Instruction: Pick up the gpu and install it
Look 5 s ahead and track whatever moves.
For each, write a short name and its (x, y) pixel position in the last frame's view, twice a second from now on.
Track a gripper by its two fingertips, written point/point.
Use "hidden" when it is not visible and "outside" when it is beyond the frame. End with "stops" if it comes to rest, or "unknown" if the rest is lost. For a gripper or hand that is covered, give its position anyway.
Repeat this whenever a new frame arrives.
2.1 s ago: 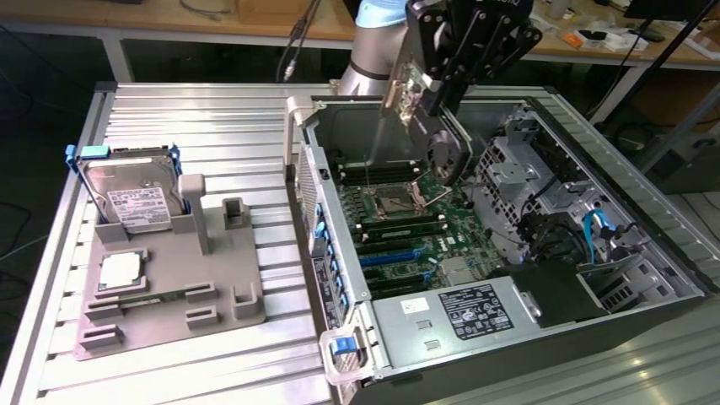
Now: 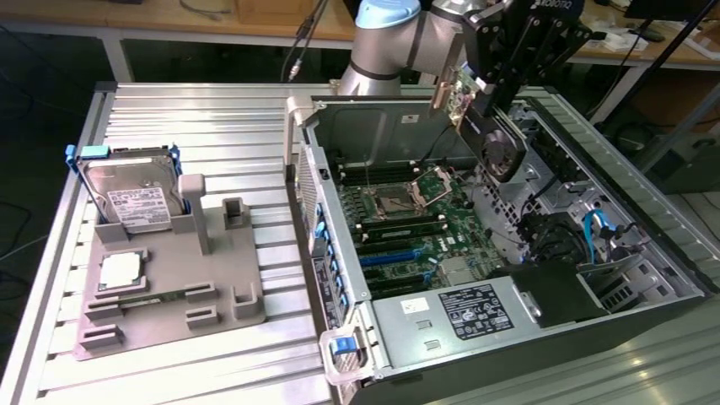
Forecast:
graphics card with black fan: (484, 128) (484, 128) (484, 128) (484, 128) (482, 128) (481, 128) (479, 129) (477, 130) (474, 133) (471, 138) (466, 145)
gripper: (497, 107)/(484, 107) (497, 107)/(484, 107) (497, 107)/(484, 107) (497, 107)/(484, 107) (497, 106)/(485, 108) (496, 106)/(485, 109) (495, 108)/(485, 112) (494, 110)/(485, 115) (490, 117)/(482, 122) (486, 123)/(480, 129) (482, 129)/(477, 136)

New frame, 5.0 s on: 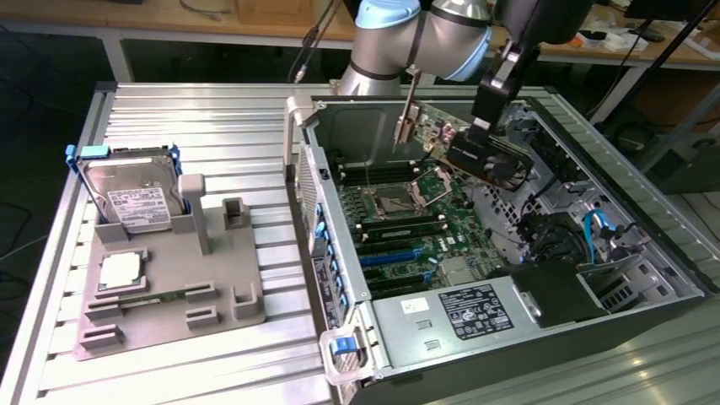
graphics card with black fan: (466, 145) (462, 152) (460, 158) (456, 164) (452, 170) (449, 176) (445, 182) (442, 185) (439, 189) (435, 192) (425, 198)
gripper: (482, 129)/(477, 136) (478, 136)/(475, 144) (475, 141)/(473, 149) (471, 148)/(470, 156) (468, 153)/(468, 162) (465, 158)/(466, 167) (462, 163)/(464, 173) (459, 168)/(462, 177) (456, 173)/(460, 182) (451, 178)/(455, 187) (440, 181)/(444, 191)

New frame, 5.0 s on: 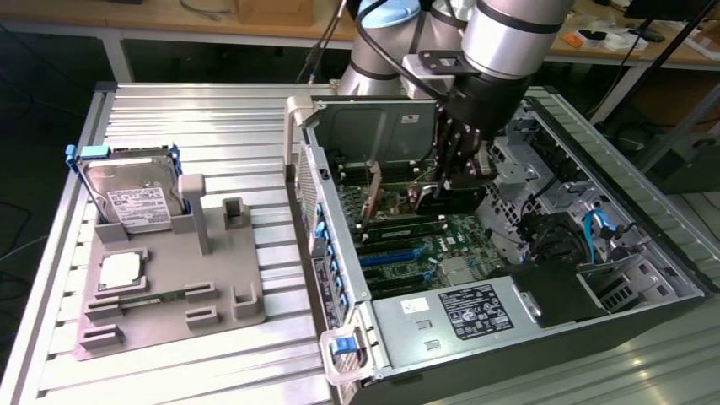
graphics card with black fan: (425, 198) (422, 206) (418, 214) (411, 220) (405, 224) (401, 232) (397, 237) (396, 239) stops
gripper: (440, 181)/(444, 191) (436, 188)/(440, 198) (432, 196)/(436, 206) (423, 201)/(426, 211) (417, 205)/(420, 215) (412, 213)/(416, 224) (409, 221)/(412, 231) (406, 223)/(410, 233) stops

